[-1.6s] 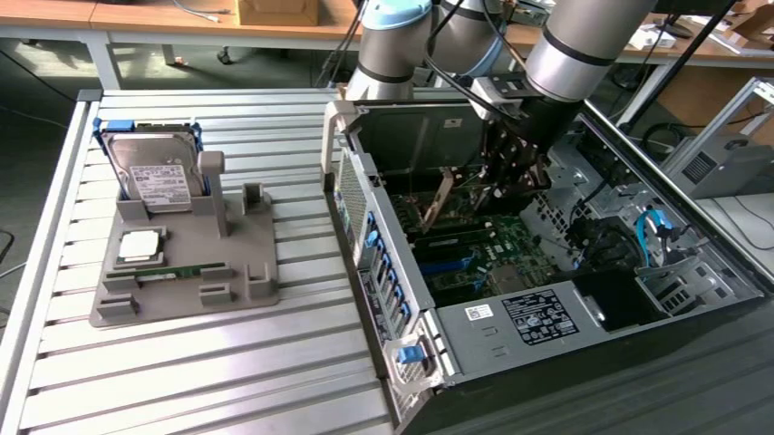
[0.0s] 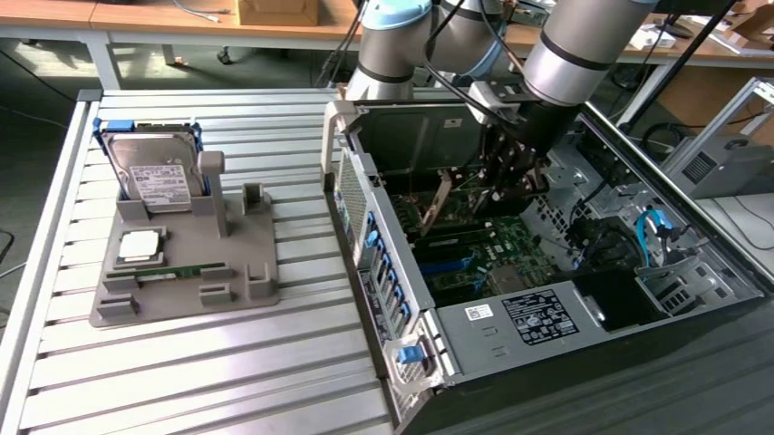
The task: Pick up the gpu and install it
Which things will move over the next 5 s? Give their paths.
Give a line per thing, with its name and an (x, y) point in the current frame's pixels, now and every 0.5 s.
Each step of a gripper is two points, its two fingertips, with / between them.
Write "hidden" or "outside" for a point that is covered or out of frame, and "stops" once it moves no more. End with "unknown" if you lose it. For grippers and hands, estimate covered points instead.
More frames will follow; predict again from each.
graphics card with metal bracket: (479, 205) (476, 207) (473, 208) (471, 209) (468, 210) (468, 213) (469, 216) (469, 218) stops
gripper: (483, 195)/(488, 205) (482, 196)/(488, 206) (480, 197)/(485, 207) (476, 198)/(482, 208) (474, 199)/(479, 209) (474, 202)/(480, 212) (475, 205)/(481, 215) (476, 207)/(481, 217) stops

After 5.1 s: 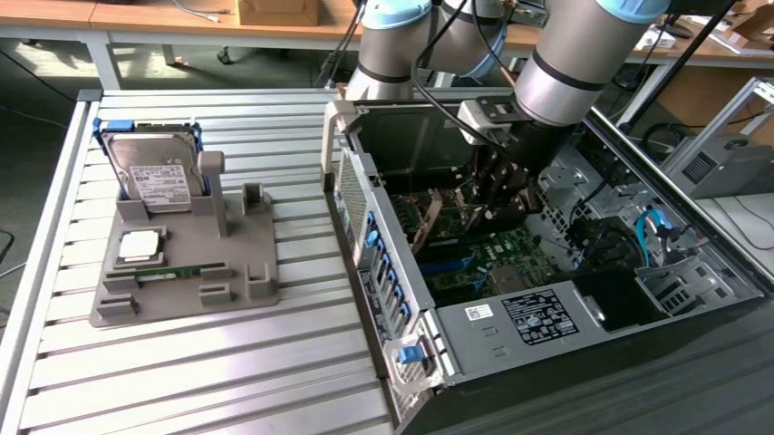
graphics card with metal bracket: (469, 225) (467, 226) (465, 227) (463, 227) (461, 228) (460, 230) (459, 231) (458, 233) (458, 235) stops
gripper: (476, 213)/(481, 223) (475, 214)/(481, 224) (473, 215)/(479, 226) (470, 216)/(476, 227) (468, 217)/(474, 228) (467, 219)/(473, 229) (467, 220)/(472, 231) (467, 222)/(472, 233) stops

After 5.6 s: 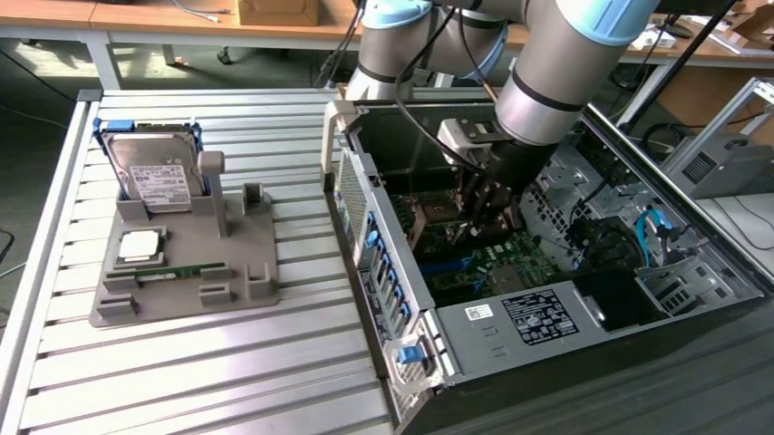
graphics card with metal bracket: (452, 242) (450, 243) (448, 245) (446, 246) (444, 248) (443, 249) (440, 251) (435, 253) stops
gripper: (462, 228)/(467, 239) (461, 231)/(466, 241) (457, 232)/(462, 243) (455, 234)/(461, 245) (456, 237)/(461, 247) (456, 238)/(462, 249) (452, 239)/(457, 250) (448, 240)/(454, 251) stops

